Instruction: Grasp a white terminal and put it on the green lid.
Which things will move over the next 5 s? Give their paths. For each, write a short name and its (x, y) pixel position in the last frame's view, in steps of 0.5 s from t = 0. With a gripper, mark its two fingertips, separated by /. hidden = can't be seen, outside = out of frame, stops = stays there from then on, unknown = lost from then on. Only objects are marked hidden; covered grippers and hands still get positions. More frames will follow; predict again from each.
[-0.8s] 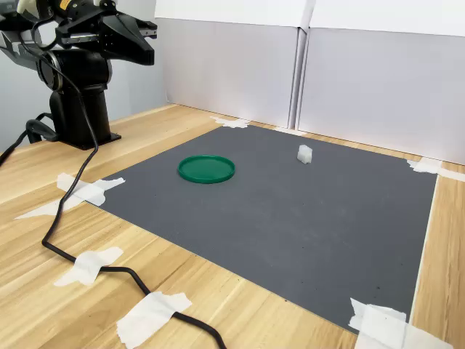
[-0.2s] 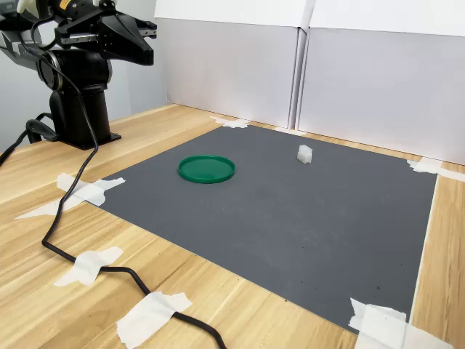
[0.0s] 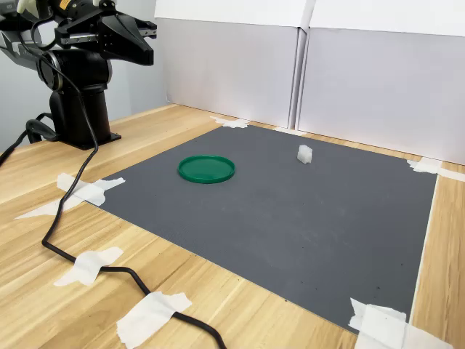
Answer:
black robot gripper: (151, 58)/(155, 31) (151, 58)/(155, 31) (150, 63)/(155, 33) (182, 68)/(190, 45) (213, 73)/(225, 57) (244, 79)/(259, 68) (276, 121)/(287, 112) (300, 156)/(307, 148) (303, 165)/(308, 157) (305, 150)/(308, 145) (241, 133)/(245, 129)

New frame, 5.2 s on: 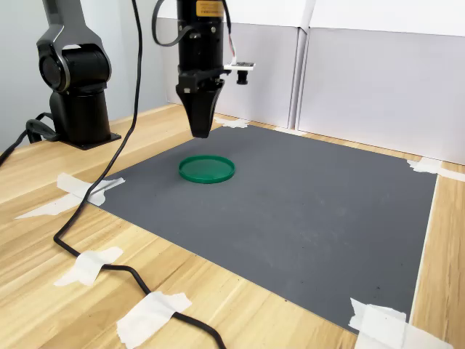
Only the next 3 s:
black robot gripper: (200, 137)/(204, 133) (203, 155)/(207, 151) (211, 148)/(220, 136) (223, 80)/(230, 74) (183, 41)/(189, 31) (167, 62)/(172, 42) (154, 78)/(159, 52)

